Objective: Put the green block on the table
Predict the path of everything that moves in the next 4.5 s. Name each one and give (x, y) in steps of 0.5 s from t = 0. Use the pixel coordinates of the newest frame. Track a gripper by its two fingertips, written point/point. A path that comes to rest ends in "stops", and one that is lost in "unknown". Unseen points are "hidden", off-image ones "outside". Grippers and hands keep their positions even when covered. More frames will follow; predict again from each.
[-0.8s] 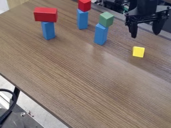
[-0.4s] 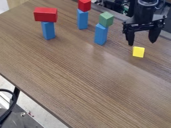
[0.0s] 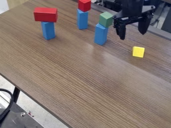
green cube block: (106, 20) (106, 20) (106, 20) (106, 20) (106, 20) (106, 20) (107, 19) (109, 19) (121, 23) (132, 26)
black robot gripper: (123, 40)/(143, 34) (115, 36)/(134, 30) (112, 33)/(130, 26) (111, 32)/(127, 26) (108, 31)/(124, 25) (106, 30)/(121, 24) (106, 27)/(116, 24) (108, 27)/(117, 23) (118, 30)/(127, 28) (128, 34)/(137, 32)

